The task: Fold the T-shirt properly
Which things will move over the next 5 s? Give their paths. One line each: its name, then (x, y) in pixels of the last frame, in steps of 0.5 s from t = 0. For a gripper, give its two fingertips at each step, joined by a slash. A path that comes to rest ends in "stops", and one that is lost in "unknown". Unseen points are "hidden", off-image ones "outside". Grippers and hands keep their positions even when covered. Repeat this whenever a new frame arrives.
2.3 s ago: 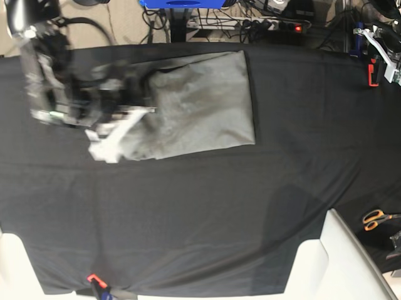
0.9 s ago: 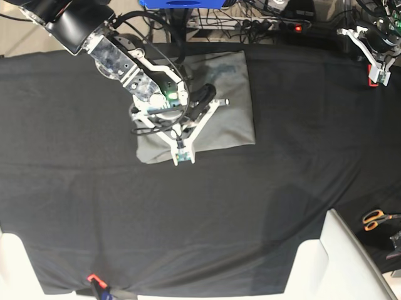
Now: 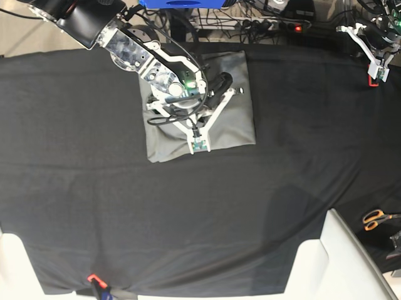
robot's right gripper: (204, 116)/(202, 116) (208, 118)/(205, 118) (213, 121)/(211, 121) (220, 120)/(217, 120) (222, 117)/(220, 118) (244, 105)/(225, 111) (273, 90)/(258, 103) (213, 139)/(212, 140) (170, 100)/(170, 101) (196, 107)/(196, 107) (230, 133)/(230, 134)

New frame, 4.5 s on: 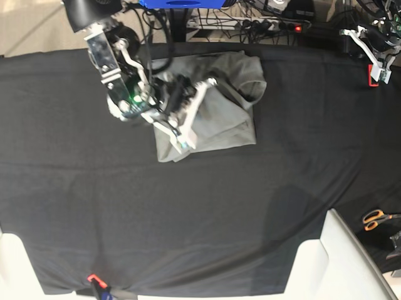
grey T-shirt: (205, 104) (206, 106) (207, 107) (208, 108) (208, 108) (208, 108) (207, 108) (206, 104) (216, 99) (219, 103) (207, 117)
robot's left gripper: (354, 54)/(354, 54) (354, 54)/(354, 54) (354, 54)/(353, 54) (350, 55)/(350, 55) (318, 101)/(310, 98) (267, 103)/(240, 97) (241, 108)/(214, 103) (226, 99)/(212, 97) (230, 88)/(227, 87) (229, 113)/(227, 109) (222, 133)/(223, 127)
robot's right gripper: (196, 107)/(196, 107) (230, 133)/(230, 134) (250, 147)/(250, 147) (202, 139)/(202, 140) (117, 120)/(116, 120) (112, 104)/(112, 104) (111, 104)/(110, 104) (111, 104)/(110, 104) (99, 110)/(99, 110) (108, 109)/(108, 109) (119, 110)/(119, 110)

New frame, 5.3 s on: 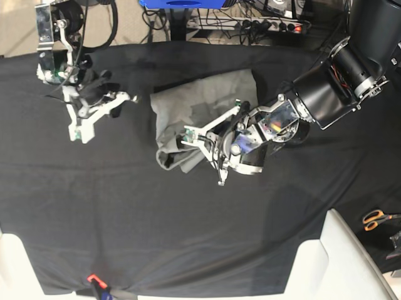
grey T-shirt: (205, 121) (199, 121) (194, 122) (188, 123) (189, 126) (190, 132) (190, 132) (190, 131) (190, 129) stops
robot's left gripper: (217, 138)/(218, 133) (185, 132)/(186, 127) (198, 143)/(199, 138) (193, 144)/(194, 139) (193, 157)/(199, 135) (190, 235)/(192, 193) (217, 144)/(217, 143) (221, 94)/(221, 94) (231, 103)/(231, 103) (331, 76)/(331, 76) (330, 67)/(330, 67)
robot's right gripper: (117, 118)/(116, 118) (100, 115)/(100, 115) (100, 121)/(99, 121) (99, 125)/(99, 125) (99, 125)/(98, 125) (100, 123)/(100, 123) (99, 115)/(98, 115) (95, 113)/(95, 113) (101, 109)/(100, 109) (170, 111)/(169, 111) (146, 99)/(145, 99)

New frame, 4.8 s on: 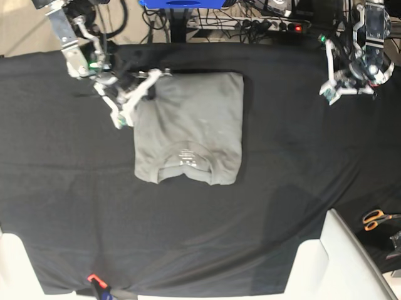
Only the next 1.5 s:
robot's left gripper: (332, 72)/(332, 72) (319, 64)/(319, 64) outside outside
robot's right gripper: (152, 101)/(152, 101) (145, 102)/(145, 102) (78, 21)/(77, 21) outside

